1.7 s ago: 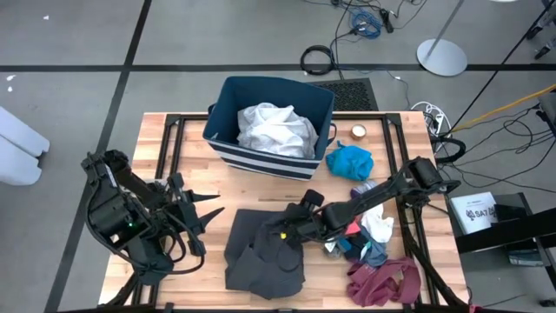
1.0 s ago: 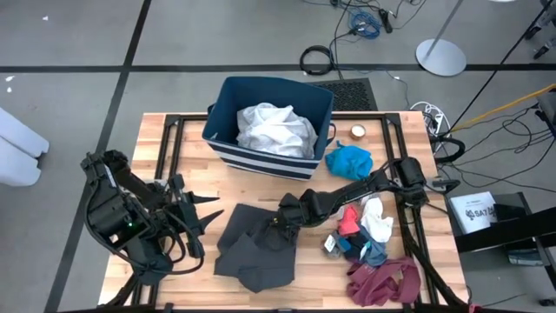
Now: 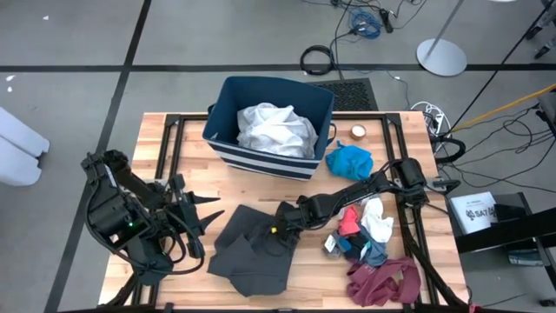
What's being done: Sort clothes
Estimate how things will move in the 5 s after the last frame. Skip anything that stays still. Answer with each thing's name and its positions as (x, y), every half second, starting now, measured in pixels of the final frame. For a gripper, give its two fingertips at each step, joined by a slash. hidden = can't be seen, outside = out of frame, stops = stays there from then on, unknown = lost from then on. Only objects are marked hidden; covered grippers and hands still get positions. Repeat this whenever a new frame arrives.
dark grey garment: (253, 250) (253, 253) (253, 256) (259, 257) (259, 257) (256, 258) (256, 257) (262, 252) (278, 240) (293, 223) (294, 177)
robot's left gripper: (220, 199)/(224, 211) (220, 198)/(224, 210) (220, 200)/(224, 212) (220, 202)/(223, 214) (220, 202)/(223, 214) (220, 203)/(223, 215) (220, 203)/(223, 216) (220, 203)/(223, 216) (222, 205)/(225, 217) (234, 217)/(236, 226) (264, 237)/(264, 246)
robot's right gripper: (290, 229)/(290, 228) (286, 223)/(286, 223) (287, 235)/(288, 231) (286, 248)/(291, 232) (285, 249)/(280, 228) (287, 252)/(285, 234) (289, 246)/(288, 242) (290, 241)/(290, 238) (293, 236)/(293, 233) (306, 231)/(306, 227) (319, 179)/(320, 175)

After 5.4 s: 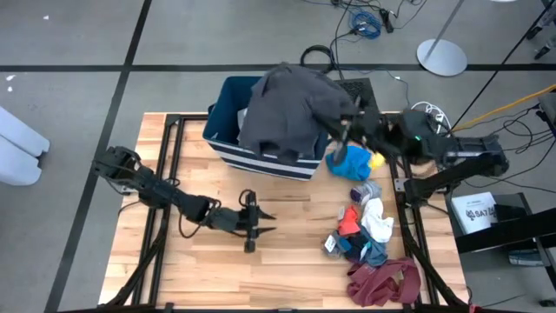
dark grey garment: (291, 111) (279, 116) (268, 120) (263, 123) (269, 124) stops
robot's right gripper: (315, 114)/(316, 110) (277, 102)/(278, 99) (261, 111)/(263, 109) (276, 131)/(277, 129) (284, 129)/(290, 121) (286, 117)/(296, 102) (295, 170)/(296, 158) (320, 156)/(320, 156) (326, 166)/(326, 166) (348, 197)/(348, 197) (366, 180)/(366, 180)

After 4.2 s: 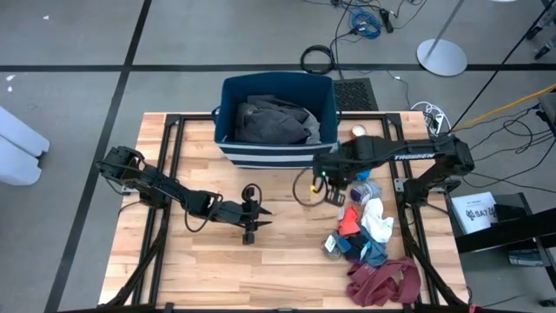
bright blue garment: (349, 162) (349, 162) (349, 162) (349, 162) (349, 162) (348, 162) (347, 162) (347, 162) (347, 157) (351, 132) (347, 100)
robot's right gripper: (333, 183)/(333, 183) (356, 194)/(356, 194) (369, 172)/(369, 172) (358, 158)/(368, 156) (356, 163)/(373, 162) (349, 172)/(364, 173) (352, 172)/(367, 173) (358, 173)/(363, 173) (358, 168)/(359, 168) (360, 141)/(361, 141) (358, 97)/(358, 97)

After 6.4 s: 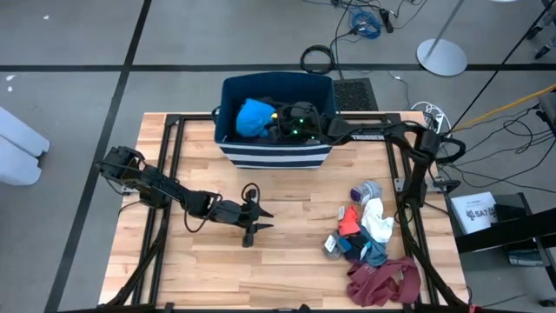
robot's right gripper: (265, 125)/(266, 125) (263, 123)/(269, 119) (264, 111)/(272, 102) (285, 104)/(293, 95) (315, 141)/(323, 131) (321, 192)/(325, 178) (344, 244)/(348, 228) (383, 278)/(388, 262) (401, 266)/(404, 250) (408, 270)/(411, 255) (408, 266)/(409, 261)

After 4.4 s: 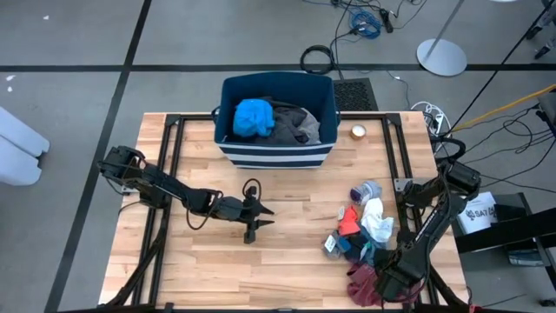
maroon garment: (383, 282) (383, 282) (382, 281) (367, 270) (334, 257) (297, 231) (288, 161) (295, 97) (301, 101) (305, 114) (308, 119)
robot's left gripper: (274, 214)/(274, 223) (274, 214)/(274, 223) (274, 214)/(274, 223) (274, 214)/(274, 222) (274, 214)/(274, 222) (275, 214)/(274, 222) (274, 206)/(275, 214) (274, 206)/(275, 214) (274, 199)/(276, 207) (274, 198)/(275, 206) (274, 194)/(276, 202)
robot's right gripper: (408, 273)/(410, 258) (407, 268)/(409, 257) (418, 265)/(418, 265) (385, 263)/(385, 263) (344, 244)/(344, 244) (303, 224)/(303, 224) (285, 125)/(285, 125) (303, 52)/(303, 52) (303, 67)/(303, 67) (304, 81)/(304, 81) (302, 101)/(306, 98)

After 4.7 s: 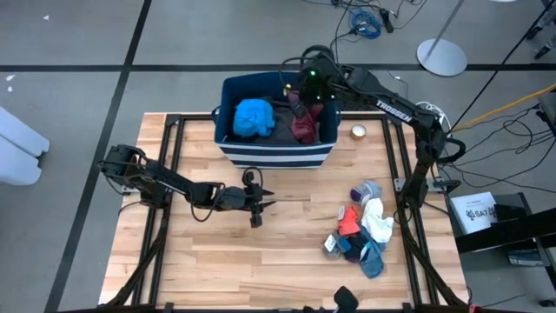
red socks: (348, 221) (348, 221) (348, 221) (348, 221) (348, 221) (348, 221) (348, 221) (348, 221) (348, 221) (345, 221) (319, 218)
white socks: (376, 221) (376, 221) (376, 221) (376, 221) (376, 221) (376, 221) (376, 221) (376, 221) (376, 221) (372, 221) (343, 219)
slate blue socks: (372, 254) (372, 254) (372, 254) (372, 254) (372, 254) (372, 254) (372, 254) (372, 254) (372, 254) (369, 255) (345, 256)
dark navy socks: (354, 248) (354, 248) (354, 248) (354, 248) (354, 248) (354, 248) (354, 248) (354, 248) (354, 248) (352, 250) (325, 253)
grey and teal socks with tag: (335, 244) (335, 244) (335, 244) (335, 244) (335, 244) (335, 244) (335, 244) (335, 244) (335, 244) (332, 245) (305, 249)
robot's left gripper: (274, 195)/(276, 203) (274, 194)/(276, 202) (274, 193)/(276, 201) (274, 193)/(276, 201) (274, 193)/(276, 201) (274, 193)/(275, 201) (274, 199)/(276, 207) (277, 222)/(275, 231) stops
robot's right gripper: (298, 96)/(298, 96) (307, 108)/(312, 103) (317, 119)/(324, 111) (309, 105)/(317, 98) (287, 86)/(295, 82) (301, 158)/(309, 149) (316, 227)/(322, 214) (334, 274)/(338, 262) (364, 248)/(371, 239) (391, 230)/(391, 230) (348, 241)/(348, 241)

